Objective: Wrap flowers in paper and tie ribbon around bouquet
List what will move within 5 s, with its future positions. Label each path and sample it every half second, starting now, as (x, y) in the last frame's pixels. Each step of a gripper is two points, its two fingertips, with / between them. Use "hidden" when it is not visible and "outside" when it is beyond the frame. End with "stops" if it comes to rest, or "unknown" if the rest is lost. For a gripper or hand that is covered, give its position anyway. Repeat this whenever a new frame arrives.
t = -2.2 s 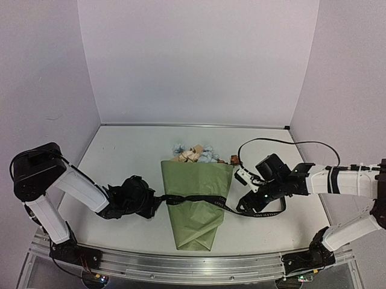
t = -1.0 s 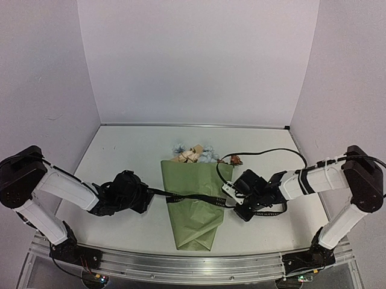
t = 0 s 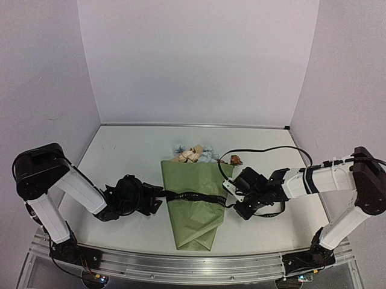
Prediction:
black printed ribbon: (205, 198) (205, 198) (205, 198) (203, 197) (201, 199) (199, 202) stops
left gripper: (164, 188)/(163, 202) (166, 187)/(166, 199) (161, 194)/(161, 196) (150, 189)/(150, 192) (133, 193)/(133, 195) (116, 197)/(116, 199) (110, 197)/(110, 199) (109, 192)/(109, 194) (105, 187)/(104, 193) (113, 172)/(106, 183) (134, 170)/(121, 176)
right gripper: (234, 207)/(246, 219) (234, 206)/(246, 219) (234, 203)/(245, 216) (237, 196)/(245, 207) (255, 198)/(259, 207) (272, 201)/(274, 206) (278, 202)/(279, 206) (279, 201)/(281, 205) (281, 204)/(289, 207) (282, 204)/(299, 206) (274, 199)/(288, 202)

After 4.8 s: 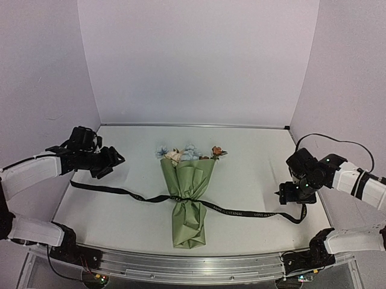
black printed ribbon: (200, 202) (200, 202) (200, 202) (200, 202) (204, 204) (209, 205) (213, 207) (213, 207) (214, 207) (215, 207) (217, 208)
left gripper: (125, 159)/(113, 170) (144, 182)/(129, 183) (142, 189)/(130, 190) (139, 193)/(129, 195) (146, 187)/(139, 189) (153, 181)/(149, 184) (160, 176)/(159, 179) (160, 174)/(159, 177) (157, 178)/(156, 182) (153, 188)/(150, 193) (155, 191)/(148, 196)
right gripper: (280, 202)/(298, 202) (267, 196)/(276, 201) (261, 196)/(269, 202) (255, 196)/(263, 203) (226, 195)/(235, 202) (198, 193)/(206, 201) (169, 191)/(178, 200) (156, 194)/(167, 204) (156, 196)/(165, 205) (168, 199)/(172, 201) (188, 204)/(192, 208)

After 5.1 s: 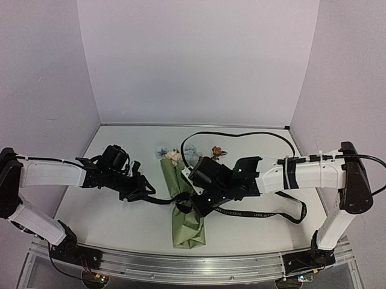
black printed ribbon: (217, 208) (218, 208) (218, 209) (218, 208) (218, 209) (218, 209) (218, 209) (215, 208) (205, 205) (195, 202) (190, 201)
left gripper: (156, 191)/(148, 197) (159, 192)/(154, 199) (152, 194)/(148, 200) (144, 197)/(142, 201) (145, 196)/(140, 201) (148, 188)/(142, 192) (157, 175)/(153, 179) (164, 166)/(161, 169) (167, 163)/(165, 166) (170, 159)/(168, 162) (173, 160)/(175, 166)
right gripper: (191, 205)/(195, 210) (192, 207)/(196, 211) (196, 208)/(200, 212) (200, 206)/(205, 210) (204, 210)/(210, 216) (215, 212)/(224, 220) (247, 211)/(258, 217) (262, 206)/(274, 211) (240, 191)/(248, 195) (218, 177)/(222, 179) (205, 176)/(209, 179)

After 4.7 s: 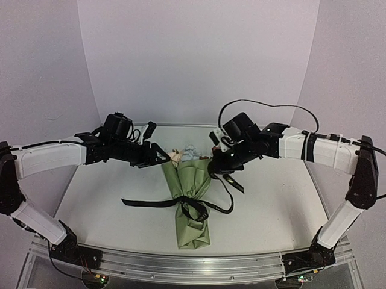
black printed ribbon: (192, 200) (189, 201) (188, 202) (188, 202) (188, 202) (188, 199) (183, 198) stops
left gripper: (171, 158)/(169, 161) (174, 161)/(177, 169) (185, 169)/(189, 181) (196, 173)/(196, 185) (202, 173)/(201, 178) (195, 159)/(193, 162) (174, 160)/(172, 164) (167, 165)/(165, 169) (165, 169)/(163, 173) (165, 170)/(163, 174) (164, 172)/(162, 176)
right gripper: (210, 172)/(213, 174) (203, 178)/(206, 181) (201, 180)/(204, 183) (199, 177)/(203, 180) (200, 177)/(204, 180) (205, 169)/(212, 176) (199, 171)/(207, 177) (198, 185)/(207, 195) (200, 199)/(208, 212) (200, 199)/(207, 210) (201, 199)/(206, 207)

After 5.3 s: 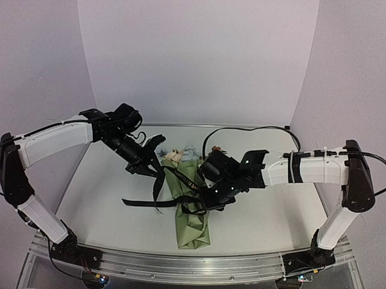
black printed ribbon: (181, 196) (181, 195) (181, 194) (186, 194) (189, 196) (190, 196) (189, 197) (188, 198) (187, 200) (186, 201) (187, 203)
left gripper: (164, 173)/(162, 176) (172, 164)/(171, 168) (180, 158)/(180, 162) (199, 165)/(198, 169) (211, 175)/(210, 178) (216, 173)/(216, 176) (214, 175)/(213, 180) (208, 179)/(206, 186) (202, 184)/(199, 193) (197, 187)/(191, 197) (192, 187)/(184, 197)
right gripper: (201, 199)/(206, 206) (199, 192)/(203, 197) (198, 186)/(202, 189) (197, 177)/(202, 180) (194, 173)/(198, 176) (194, 173)/(198, 176) (194, 176)/(198, 179) (195, 180)/(199, 183) (196, 183)/(200, 186) (197, 186)/(200, 189) (197, 187)/(201, 190)

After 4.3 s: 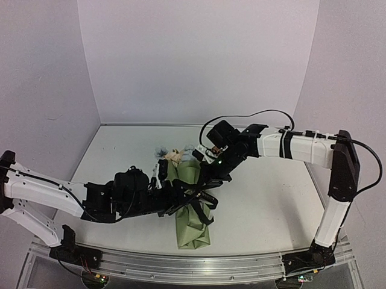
left gripper: (198, 187)/(194, 197) (194, 187)/(187, 197) (189, 187)/(180, 196) (185, 187)/(175, 196) (186, 187)/(191, 199) (192, 187)/(196, 200) (195, 193)/(194, 204) (195, 194)/(194, 200) (193, 190)/(191, 194) (190, 188)/(188, 192) (188, 192)/(186, 196)
right gripper: (197, 185)/(200, 188) (197, 187)/(201, 189) (197, 188)/(201, 191) (198, 189)/(201, 191) (197, 190)/(201, 192) (196, 191)/(200, 193) (195, 191)/(198, 193) (194, 190)/(198, 193) (198, 190)/(206, 198) (193, 199)/(204, 211) (184, 207)/(194, 219)

